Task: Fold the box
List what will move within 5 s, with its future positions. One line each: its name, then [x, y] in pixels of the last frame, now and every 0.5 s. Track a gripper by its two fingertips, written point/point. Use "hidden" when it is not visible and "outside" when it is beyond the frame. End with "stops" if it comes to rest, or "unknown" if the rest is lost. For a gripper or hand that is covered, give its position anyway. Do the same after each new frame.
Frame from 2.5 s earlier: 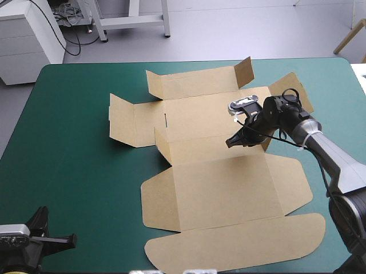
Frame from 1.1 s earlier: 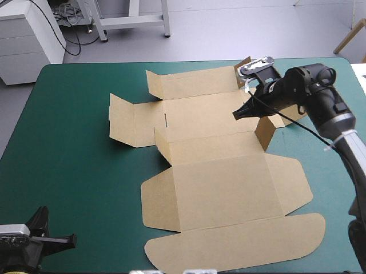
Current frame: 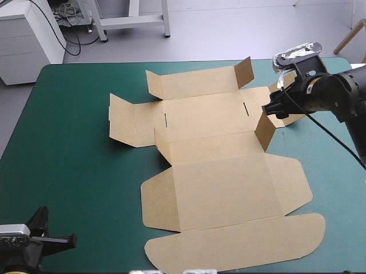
brown cardboard box: [217, 163] [217, 163] [217, 163] [218, 163] [219, 163] [215, 165] [194, 175] [184, 177] stops
right gripper: [278, 118]/[285, 117] [269, 117]/[276, 116] [264, 123]/[272, 121] [263, 127]/[269, 125] [262, 132]/[266, 130] [251, 135]/[254, 133] [210, 132]/[211, 129] [190, 130]/[190, 126] [187, 130]/[186, 125] [187, 131]/[186, 123] [191, 128]/[192, 118]

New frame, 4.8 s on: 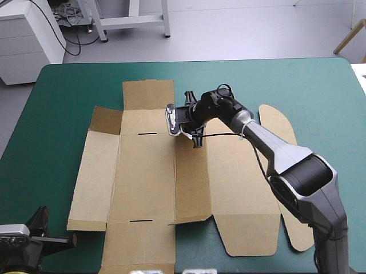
left gripper: [41, 207]/[46, 207] [35, 208]/[52, 206] [28, 209]/[58, 205] [24, 209]/[62, 205] [23, 204]/[62, 200] [25, 169]/[62, 167] [49, 162]/[75, 163] [82, 171]/[95, 173] [106, 176]/[110, 180] [111, 176]/[114, 179] [110, 178]/[113, 181]
right gripper: [187, 132]/[186, 122] [197, 123]/[202, 112] [207, 114]/[217, 102] [222, 103]/[237, 92] [269, 112]/[292, 105] [298, 152]/[324, 147] [307, 175]/[336, 169] [314, 187]/[345, 182] [318, 196]/[351, 191] stops

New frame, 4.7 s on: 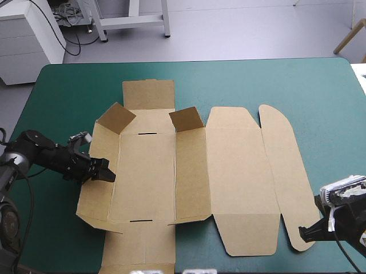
brown cardboard box: [186, 178] [191, 178] [189, 170] [190, 177] [191, 179] [195, 180] [203, 182] [207, 184] [207, 186] stops
left gripper: [112, 176]/[115, 179] [109, 179]/[112, 181] [106, 157]/[109, 159] [111, 129]/[115, 132] [139, 121]/[142, 125] [162, 115]/[164, 119] [178, 113]/[178, 118] [183, 119]/[183, 124] [185, 121]/[185, 126] [187, 122]/[187, 127] [187, 122]/[187, 127]
right gripper: [316, 196]/[349, 191] [316, 199]/[349, 192] [312, 200]/[345, 193] [311, 198]/[344, 191] [311, 198]/[344, 191] [311, 198]/[344, 191] [311, 198]/[344, 191] [311, 198]/[344, 191] [306, 197]/[339, 190] [285, 172]/[316, 166] [273, 119]/[301, 114]

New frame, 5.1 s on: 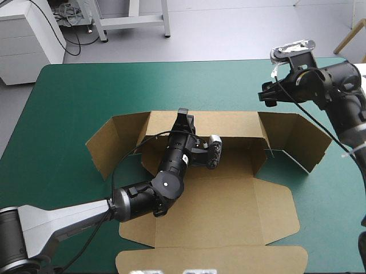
brown cardboard box: [207, 188] [207, 188] [205, 188] [204, 189] [203, 189] [202, 189] [200, 189] [199, 188] [200, 187] [202, 184] [209, 171]
left gripper: [188, 122]/[188, 127] [188, 122]/[188, 127] [188, 122]/[188, 127] [187, 122]/[187, 127] [187, 122]/[187, 127] [187, 122]/[187, 127] [186, 122]/[186, 126] [185, 121]/[185, 126] [188, 119]/[187, 129] [194, 115]/[191, 138] [199, 118]/[195, 143]
right gripper: [270, 105]/[297, 100] [283, 109]/[311, 106] [285, 122]/[312, 118] [273, 137]/[299, 133] [261, 152]/[287, 148] [252, 162]/[275, 157] [251, 155]/[268, 152] [251, 149]/[261, 147] [251, 142]/[257, 141] [252, 135]/[258, 134] [252, 115]/[258, 114]

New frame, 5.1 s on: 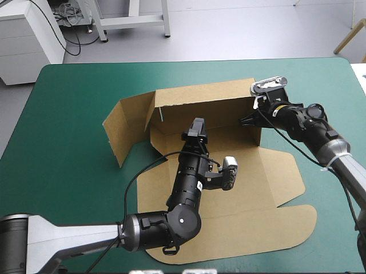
brown cardboard box: [210, 168] [210, 168] [210, 169] [208, 169] [204, 173] [201, 184] [202, 189] [205, 191] [207, 193] stops
left gripper: [200, 119]/[196, 144] [177, 103]/[179, 127] [89, 86]/[97, 98] [49, 119]/[53, 123] [59, 136]/[62, 139] stops
right gripper: [252, 111]/[258, 109] [252, 110]/[258, 109] [252, 110]/[258, 108] [252, 111]/[258, 109] [254, 116]/[259, 115] [258, 128]/[263, 127] [255, 132]/[261, 131] [251, 134]/[257, 133] [246, 133]/[255, 132] [242, 114]/[265, 111] [253, 116]/[277, 112]

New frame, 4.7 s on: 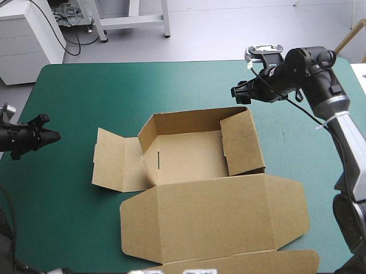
brown cardboard box: [206, 194] [206, 194] [206, 194] [207, 194] [208, 194] [207, 195] [205, 179] [199, 150] [195, 139] [191, 130] [187, 123]
left gripper: [58, 134]/[61, 138] [58, 133]/[61, 137] [58, 133]/[61, 137] [58, 133]/[61, 137] [58, 133]/[61, 137] [58, 130]/[61, 134] [58, 129]/[60, 133] [58, 130]/[60, 134] [58, 129]/[57, 138] [64, 119]/[60, 136] [73, 108]/[71, 126]
right gripper: [242, 103]/[266, 100] [262, 126]/[287, 123] [241, 147]/[264, 142] [239, 150]/[261, 144] [244, 151]/[261, 147] [246, 150]/[256, 147] [249, 127]/[255, 125] [255, 90]/[261, 88] [260, 81]/[266, 79] [259, 75]/[265, 73] [257, 69]/[263, 67]

